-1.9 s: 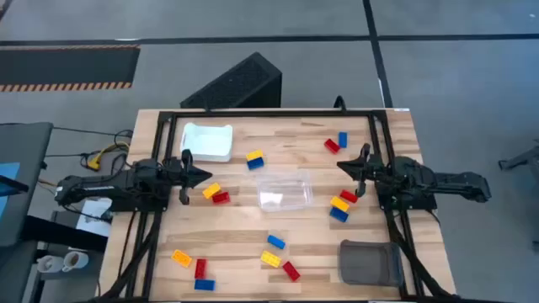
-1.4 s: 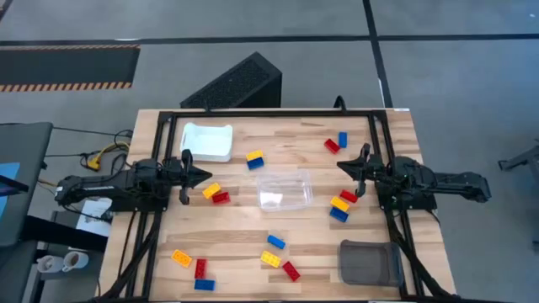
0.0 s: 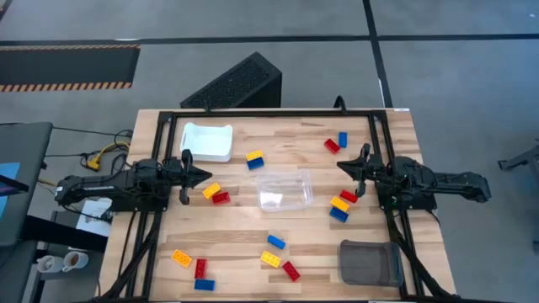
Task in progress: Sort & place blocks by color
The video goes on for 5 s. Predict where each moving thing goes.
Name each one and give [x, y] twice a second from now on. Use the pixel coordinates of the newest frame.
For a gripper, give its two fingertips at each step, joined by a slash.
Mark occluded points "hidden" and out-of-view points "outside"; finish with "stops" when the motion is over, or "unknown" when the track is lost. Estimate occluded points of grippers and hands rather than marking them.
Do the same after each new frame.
robot's left gripper: [213, 175]/[213, 175] [213, 175]/[213, 175] [213, 175]/[213, 175] [213, 175]/[213, 175] [213, 175]/[213, 175] [213, 175]/[213, 175] [213, 175]/[213, 175] [212, 171]/[212, 174] [212, 170]/[212, 178] [213, 163]/[215, 173] [210, 175]/[215, 187]

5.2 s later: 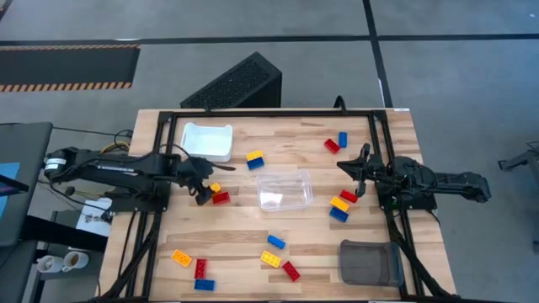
yellow block: [211, 190] [211, 190] [212, 190] [212, 189] [213, 189] [212, 171] [212, 149] [209, 141] [209, 139] [211, 142] [214, 147]
robot's left gripper: [209, 179]/[215, 192] [201, 186]/[208, 199] [204, 186]/[210, 198] [206, 183]/[212, 195] [207, 186]/[211, 195] [212, 172]/[215, 176] [210, 147]/[213, 150] [206, 143]/[209, 146] [207, 141]/[211, 145] [206, 141]/[212, 146] [214, 131]/[221, 140]

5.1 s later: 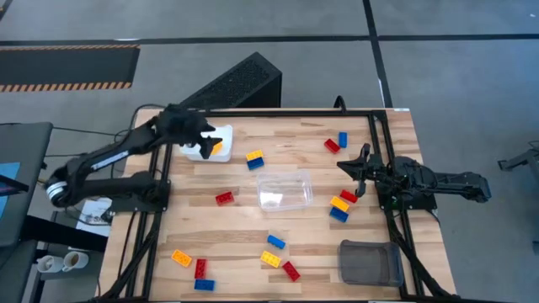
robot's left gripper: [216, 130]/[222, 139] [219, 145]/[221, 155] [222, 152]/[223, 162] [222, 151]/[223, 161] [222, 150]/[223, 160] [223, 165]/[222, 175] [222, 174]/[221, 183] [222, 170]/[221, 180] [222, 163]/[222, 173] [222, 159]/[223, 169] [221, 156]/[222, 166]
robot's right gripper: [337, 164]/[337, 162] [337, 164]/[337, 162] [337, 164]/[337, 162] [337, 164]/[337, 162] [337, 164]/[337, 162] [337, 164]/[337, 162] [337, 164]/[337, 162] [338, 157]/[339, 155] [338, 157]/[339, 155] [341, 152]/[342, 150] [342, 149]/[344, 143]

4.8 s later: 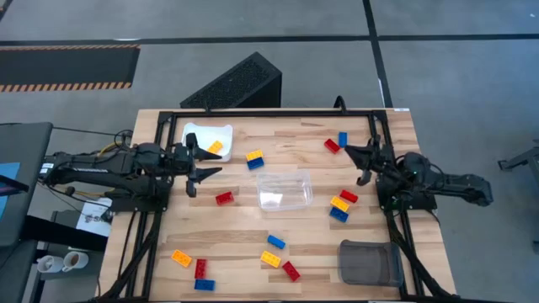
robot's left gripper: [222, 157]/[222, 167] [221, 156]/[222, 166] [222, 159]/[222, 169] [210, 160]/[209, 169] [212, 163]/[211, 172] [215, 163]/[214, 172] [215, 163]/[214, 171] [215, 163]/[214, 172] [215, 162]/[215, 170] [215, 164]/[214, 173] [213, 155]/[215, 165]
robot's right gripper: [344, 148]/[345, 145] [334, 151]/[337, 142] [322, 157]/[326, 147] [312, 158]/[316, 148] [312, 159]/[315, 149] [312, 160]/[315, 150] [312, 157]/[316, 147] [315, 160]/[318, 150] [316, 158]/[320, 148] [322, 151]/[327, 143] [326, 135]/[333, 129]

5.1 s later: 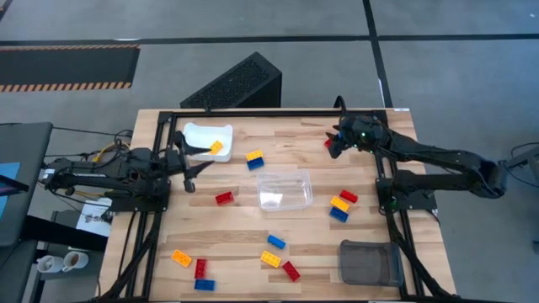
robot's left gripper: [212, 149]/[214, 159] [206, 130]/[210, 138] [210, 131]/[213, 139] [211, 138]/[213, 147] [215, 145]/[215, 154] stops
robot's right gripper: [326, 133]/[333, 127] [322, 125]/[329, 119] [325, 127]/[332, 121] [343, 134]/[352, 132] [336, 139]/[349, 135] stops

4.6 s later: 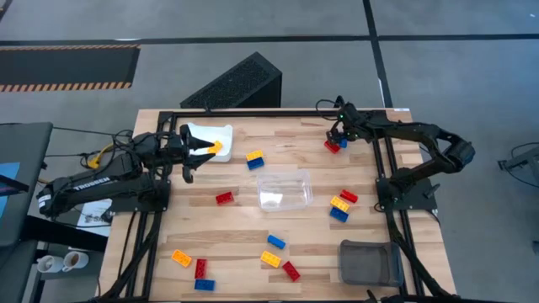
blue block: [343, 140] [343, 140] [343, 140] [342, 139] [336, 139] [333, 160] [343, 208] [350, 241] [353, 250] [357, 260] [357, 263]
robot's right gripper: [334, 136]/[349, 132] [336, 138]/[351, 135] [339, 143]/[353, 141] [340, 144]/[349, 143] [337, 139]/[342, 137] [326, 165]/[329, 161] [338, 219]/[339, 213] [361, 255]/[361, 249] [365, 267]/[366, 259] [364, 271]/[367, 258] [349, 259]/[350, 244]

